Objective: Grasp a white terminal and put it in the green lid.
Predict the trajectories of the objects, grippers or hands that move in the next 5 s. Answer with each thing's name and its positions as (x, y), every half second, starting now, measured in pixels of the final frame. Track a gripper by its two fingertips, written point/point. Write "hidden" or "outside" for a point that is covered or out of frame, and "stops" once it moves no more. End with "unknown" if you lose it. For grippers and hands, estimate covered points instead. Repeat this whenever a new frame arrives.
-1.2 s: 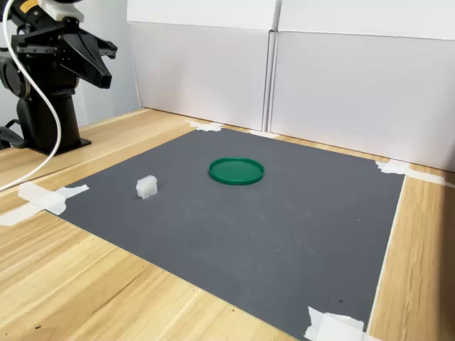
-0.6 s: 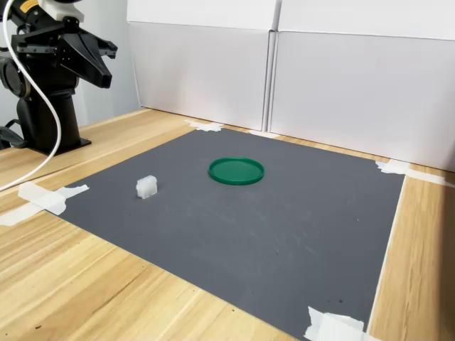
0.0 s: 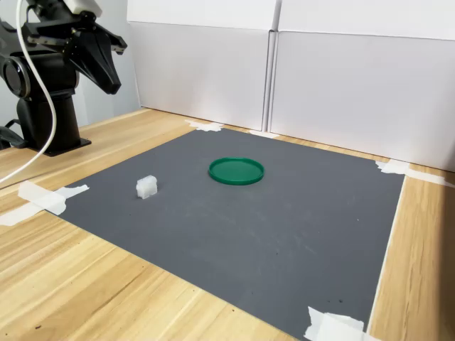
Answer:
white terminal block: (146, 187) (146, 187) (146, 187) (146, 187) (146, 187) (146, 187) (146, 187) (148, 187) (152, 187) (176, 153) (223, 111)
black robot gripper: (113, 92)/(117, 87) (132, 91)/(137, 86) (138, 118)/(141, 114) (142, 124)/(144, 117) (143, 129)/(146, 119) (137, 155)/(141, 140) (135, 185)/(141, 167) (141, 197)/(146, 181) (143, 195)/(146, 188) (166, 161)/(168, 156) (219, 120)/(215, 116)

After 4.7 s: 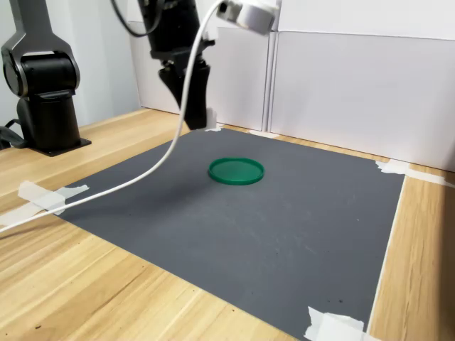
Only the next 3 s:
white terminal block: (206, 119) (235, 105) (233, 143) (237, 158) (238, 163) stops
black robot gripper: (198, 128)/(198, 124) (232, 115)/(225, 112) (230, 153)/(224, 148) (242, 161)/(227, 150) (277, 90)/(259, 92) outside (100, 18)/(104, 17)

